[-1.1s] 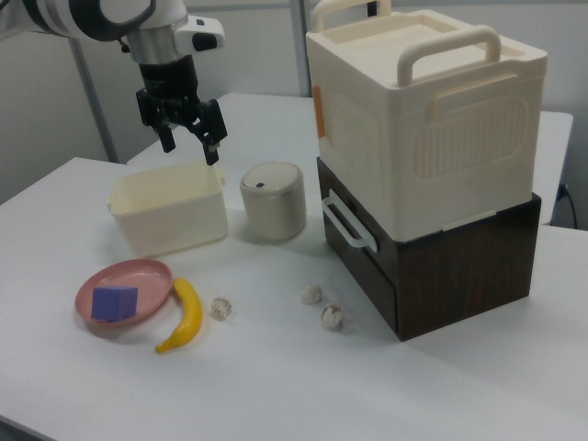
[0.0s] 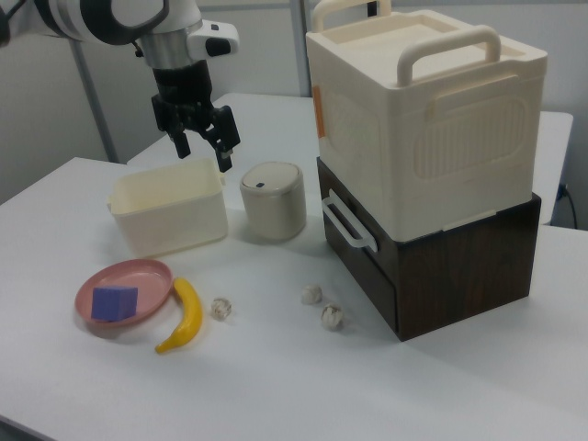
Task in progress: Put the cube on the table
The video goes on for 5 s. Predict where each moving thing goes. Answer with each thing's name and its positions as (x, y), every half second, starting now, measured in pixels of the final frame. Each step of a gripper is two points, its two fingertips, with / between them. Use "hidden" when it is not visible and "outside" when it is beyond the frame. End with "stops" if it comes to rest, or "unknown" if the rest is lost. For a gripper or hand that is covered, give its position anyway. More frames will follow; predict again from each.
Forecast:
purple cube: (115, 303) (115, 303) (115, 303) (115, 303) (115, 303) (115, 303) (117, 302) (122, 301) (128, 299) (143, 289) (169, 276)
gripper: (227, 171)/(189, 159) (214, 185)/(178, 173) (184, 215)/(147, 205) (156, 245)/(116, 238) (129, 273)/(87, 270) (129, 291)/(95, 287) (114, 304)/(81, 301) (129, 304)/(97, 303) (135, 305)/(112, 304) (138, 298)/(127, 297) (157, 282)/(147, 280)

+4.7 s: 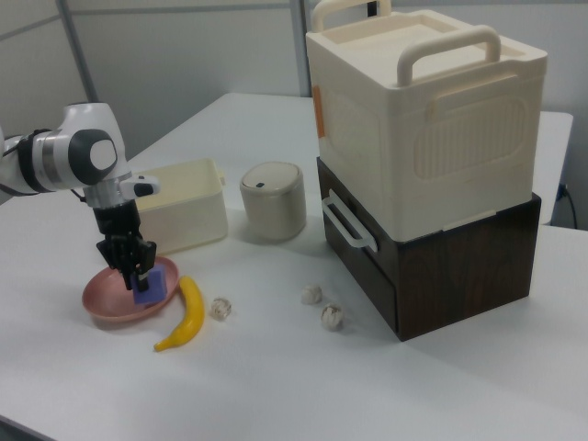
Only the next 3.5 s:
purple cube: (149, 285) (181, 270) (211, 266) (238, 274) (265, 281) (275, 284) stops
gripper: (145, 292)/(136, 290) (171, 276)/(162, 274) (212, 269)/(205, 265) (228, 266)/(216, 250) (232, 259)/(219, 240) (238, 232)/(225, 215) (242, 192)/(218, 174) (233, 178)/(205, 157)

